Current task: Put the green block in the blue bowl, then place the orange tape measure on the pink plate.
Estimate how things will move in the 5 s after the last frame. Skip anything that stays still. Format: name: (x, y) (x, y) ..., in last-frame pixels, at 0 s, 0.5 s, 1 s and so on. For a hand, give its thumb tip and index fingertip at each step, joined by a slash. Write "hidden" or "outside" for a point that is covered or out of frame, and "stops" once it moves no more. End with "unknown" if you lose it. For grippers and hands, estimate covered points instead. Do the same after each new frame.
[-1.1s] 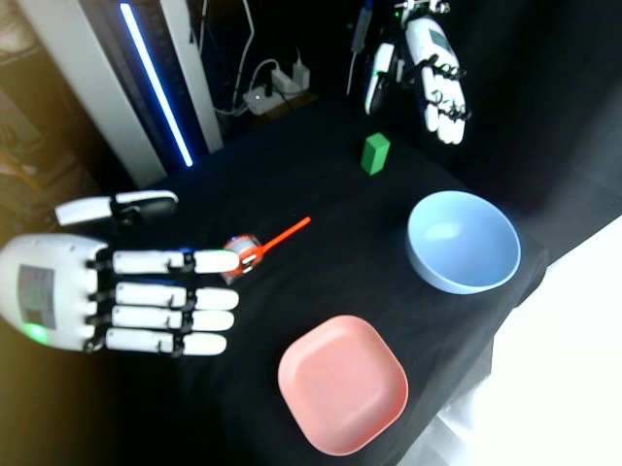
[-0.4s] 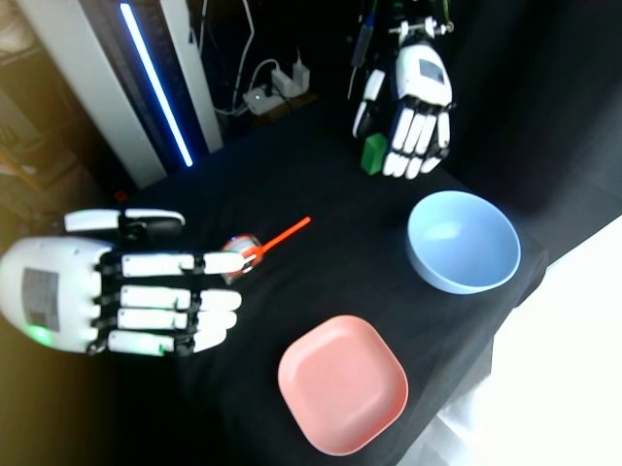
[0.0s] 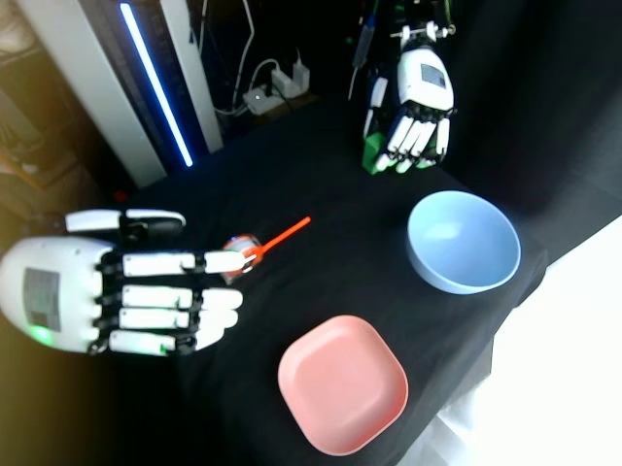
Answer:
green block: (375, 153) (386, 158) (446, 169) (447, 216) (448, 254) stops
orange tape measure: (244, 254) (244, 254) (244, 254) (244, 254) (244, 254) (244, 254) (244, 254) (237, 257) (236, 260) (271, 282) (345, 363)
left robot hand: (182, 221)/(242, 260) (184, 224)/(244, 262) (186, 225)/(248, 264) (187, 225)/(248, 270) (188, 220)/(250, 265) (192, 195)/(259, 218) (213, 219)/(276, 239) (218, 230)/(268, 247) (227, 236)/(269, 251) (263, 242)/(315, 265) (324, 304)/(372, 345)
right robot hand: (366, 136)/(379, 167) (378, 138)/(391, 166) (433, 148)/(459, 174) (415, 183)/(462, 225) (394, 199)/(457, 250) (361, 134)/(417, 173) (351, 132)/(398, 162) (345, 128)/(394, 164) (340, 123)/(392, 164) (338, 116)/(392, 156) (337, 117)/(391, 156)

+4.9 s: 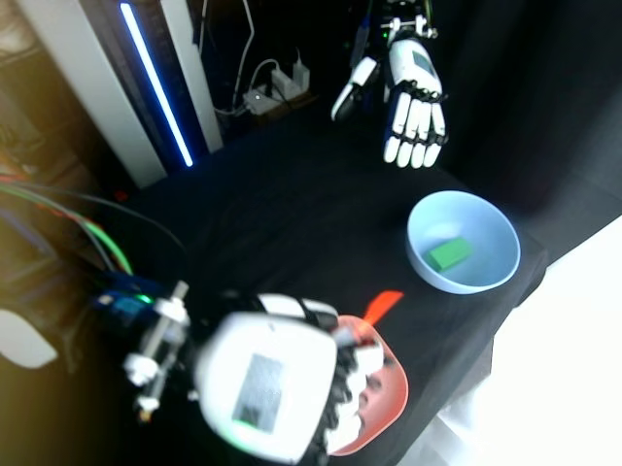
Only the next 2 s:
orange tape measure: (342, 360) (358, 373) (374, 385) stops
left robot hand: (333, 317)/(377, 356) (289, 254)/(354, 300) (244, 191)/(331, 244) (167, 130)/(193, 210) (143, 83)/(169, 116)
right robot hand: (335, 117)/(389, 159) (343, 113)/(402, 146) (350, 108)/(416, 132) (345, 69)/(454, 97) (331, 41)/(453, 71)

